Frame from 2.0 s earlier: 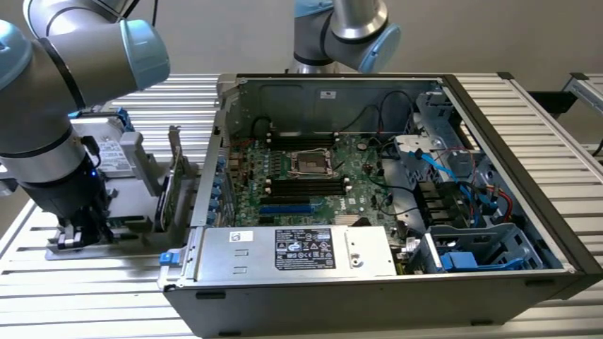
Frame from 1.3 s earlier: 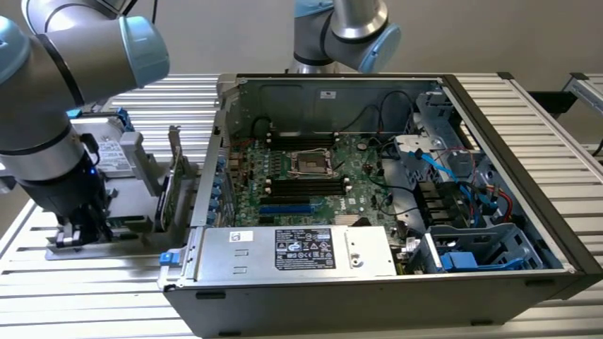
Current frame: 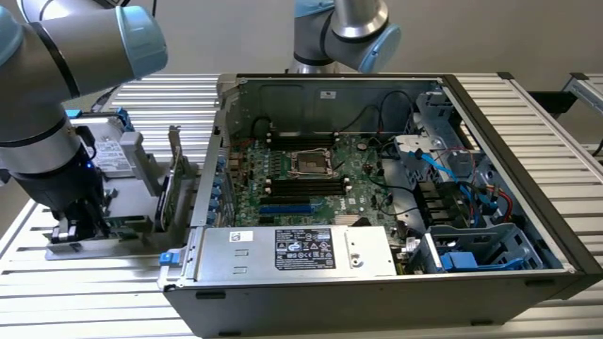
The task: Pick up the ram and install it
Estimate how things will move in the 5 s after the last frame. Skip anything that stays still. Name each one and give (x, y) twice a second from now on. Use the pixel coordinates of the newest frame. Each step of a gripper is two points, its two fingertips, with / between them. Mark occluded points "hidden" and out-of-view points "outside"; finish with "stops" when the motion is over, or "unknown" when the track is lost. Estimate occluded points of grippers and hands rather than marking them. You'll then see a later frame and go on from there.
green RAM stick: (95, 235) (93, 232) (91, 227) (89, 217) (87, 208) (85, 198) (84, 188) (89, 176) (97, 164) (108, 153) (122, 144)
gripper: (101, 234)/(100, 236) (99, 231)/(98, 234) (94, 225)/(93, 228) (88, 217)/(88, 219) (87, 208)/(86, 210) (90, 198)/(89, 200) (97, 187)/(96, 189) (105, 175)/(104, 178) (113, 163)/(112, 165) (123, 150)/(122, 152) (139, 142)/(138, 144)

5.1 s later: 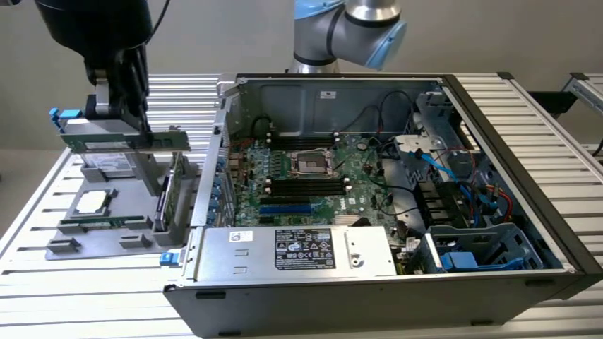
green RAM stick: (125, 142) (147, 141) (167, 141) (187, 142) (208, 143) (228, 145) (246, 147) (264, 149) (282, 150) (296, 151) (305, 153)
gripper: (143, 141)/(142, 143) (163, 140)/(163, 142) (183, 139)/(183, 141) (204, 140)/(204, 142) (224, 143)/(224, 145) (243, 145)/(244, 147) (263, 148)/(263, 150) (281, 150)/(282, 152) (297, 150)/(298, 152) (309, 151)/(309, 153) (318, 153)/(319, 155)

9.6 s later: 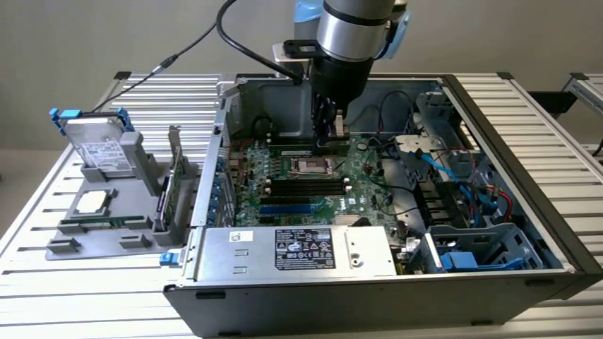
green RAM stick: (308, 151) (309, 153) (309, 155) (309, 158) (308, 160) (308, 163) (308, 165) (309, 168) stops
gripper: (317, 150)/(318, 152) (318, 152)/(319, 154) (318, 155)/(319, 156) (318, 157)/(318, 158) (317, 159)/(318, 160) (317, 161)/(317, 163) (317, 165)/(317, 167) stops

